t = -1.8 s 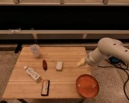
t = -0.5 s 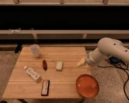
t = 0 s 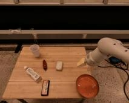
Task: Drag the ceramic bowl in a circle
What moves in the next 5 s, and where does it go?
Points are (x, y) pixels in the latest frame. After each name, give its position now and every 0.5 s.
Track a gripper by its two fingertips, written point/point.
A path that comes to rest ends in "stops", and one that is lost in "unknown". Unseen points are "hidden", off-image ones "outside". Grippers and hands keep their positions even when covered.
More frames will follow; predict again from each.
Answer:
orange ceramic bowl: (87, 86) (87, 86) (87, 86) (87, 86) (87, 86) (87, 86) (87, 86) (87, 86) (88, 85) (89, 84) (83, 75)
robot's right gripper: (76, 66)/(88, 69) (76, 66)/(88, 69) (73, 67)/(84, 69) (73, 73)/(84, 74) (75, 78)/(87, 80) (75, 81)/(86, 83) (73, 83)/(84, 85) (72, 85)/(83, 86) (74, 85)/(81, 86) (78, 82)/(79, 82) (74, 72)/(75, 72)

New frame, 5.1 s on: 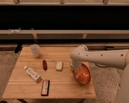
orange ceramic bowl: (82, 73) (72, 72) (71, 80) (73, 85) (74, 81) (76, 77) (76, 75) (68, 79) (71, 83) (79, 85) (76, 80)
robot's right gripper: (72, 71)/(73, 71) (62, 72)/(63, 72) (57, 82)/(58, 82) (63, 86)/(64, 86) (74, 79)/(75, 79) (75, 74)/(76, 74) (65, 73)/(66, 73) (57, 80)/(58, 80) (60, 85)/(61, 85) (70, 87)/(71, 86) (69, 78)/(70, 78)

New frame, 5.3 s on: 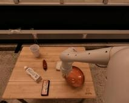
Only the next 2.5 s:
orange ceramic bowl: (75, 76) (69, 79) (69, 79) (69, 80) (68, 81) (68, 81)
robot's right gripper: (64, 77)/(65, 77) (57, 82)/(60, 81) (54, 82)/(64, 79) (53, 81)/(67, 78) (54, 79)/(67, 76) (55, 76)/(68, 73)

